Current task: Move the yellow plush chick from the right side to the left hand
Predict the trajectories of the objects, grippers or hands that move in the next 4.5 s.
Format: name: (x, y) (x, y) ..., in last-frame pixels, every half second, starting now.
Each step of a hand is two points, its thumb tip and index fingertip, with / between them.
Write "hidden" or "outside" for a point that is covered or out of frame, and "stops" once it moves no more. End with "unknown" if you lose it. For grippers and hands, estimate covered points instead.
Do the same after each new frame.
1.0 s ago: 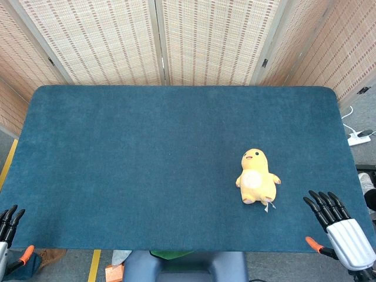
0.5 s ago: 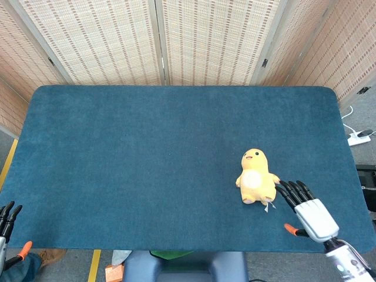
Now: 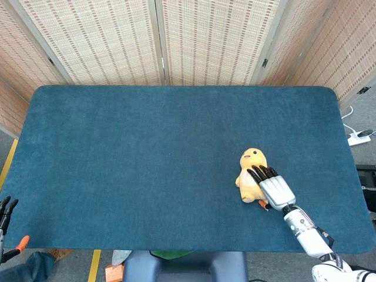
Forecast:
yellow plush chick: (256, 177) (220, 177) (164, 194) (165, 194) (165, 194) (165, 194) (164, 194) (148, 195) (111, 198) (95, 201)
left robot hand: (28, 237)/(17, 200) (28, 233)/(16, 196) (22, 233)/(9, 197) (23, 236)/(11, 199) (81, 231)/(86, 196) (139, 226)/(157, 197) (163, 220)/(183, 195) (149, 217)/(164, 194) (116, 219)/(127, 196) (101, 219)/(113, 191)
right robot hand: (260, 202)/(247, 170) (227, 199)/(215, 174) (176, 211)/(157, 193) (182, 214)/(159, 186) (254, 219)/(248, 183) (298, 221)/(306, 181) (306, 221)/(316, 180) (304, 221)/(312, 181) (299, 224)/(306, 185) (297, 226)/(301, 187)

